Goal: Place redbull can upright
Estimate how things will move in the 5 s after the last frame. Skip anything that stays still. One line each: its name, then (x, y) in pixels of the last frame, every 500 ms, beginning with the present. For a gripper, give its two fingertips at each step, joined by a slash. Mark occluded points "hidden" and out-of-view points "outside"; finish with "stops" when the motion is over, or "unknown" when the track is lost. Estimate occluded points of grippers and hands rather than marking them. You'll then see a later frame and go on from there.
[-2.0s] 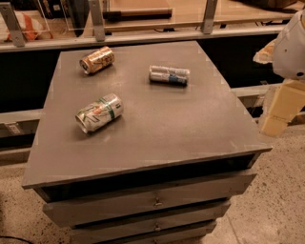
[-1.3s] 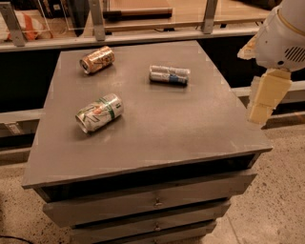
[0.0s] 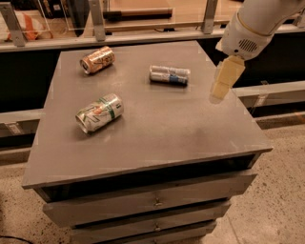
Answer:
robot gripper with yellow fingers: (215, 101)/(213, 86) (192, 94)/(191, 81) (189, 92)/(188, 79) (185, 88)/(185, 75) (185, 83)/(185, 71) (181, 83)/(182, 70) (177, 85)/(179, 71) (175, 88)/(176, 72) (173, 90)/(174, 72) (171, 91)/(172, 73) (169, 92)/(171, 73)

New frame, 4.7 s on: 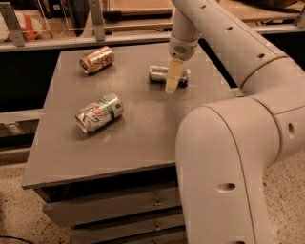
silver and blue Red Bull can: (169, 75) (169, 75) (169, 75) (169, 74) (170, 68) (175, 56) (187, 50) (196, 53) (199, 57) (202, 59) (204, 61)
robot gripper with yellow fingers: (170, 91)/(172, 73) (168, 92)/(170, 73) (166, 93)/(169, 73) (167, 87)/(170, 73) (169, 79)/(171, 68) (173, 68)/(176, 57) (183, 63)/(185, 52) (190, 66)/(192, 55) (192, 69)/(194, 58) (194, 71)/(196, 60) (196, 73)/(198, 61)

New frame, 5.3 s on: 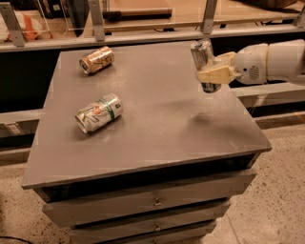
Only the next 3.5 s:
silver and blue Red Bull can: (205, 66) (206, 74) (205, 81) (204, 86) (203, 89) (201, 89) stops
robot gripper with yellow fingers: (198, 77)/(200, 65) (197, 85)/(200, 73) (196, 92)/(199, 80) (194, 96)/(197, 84) (193, 98)/(196, 86) (192, 99)/(195, 86) (190, 100)/(194, 85) (186, 102)/(193, 84)

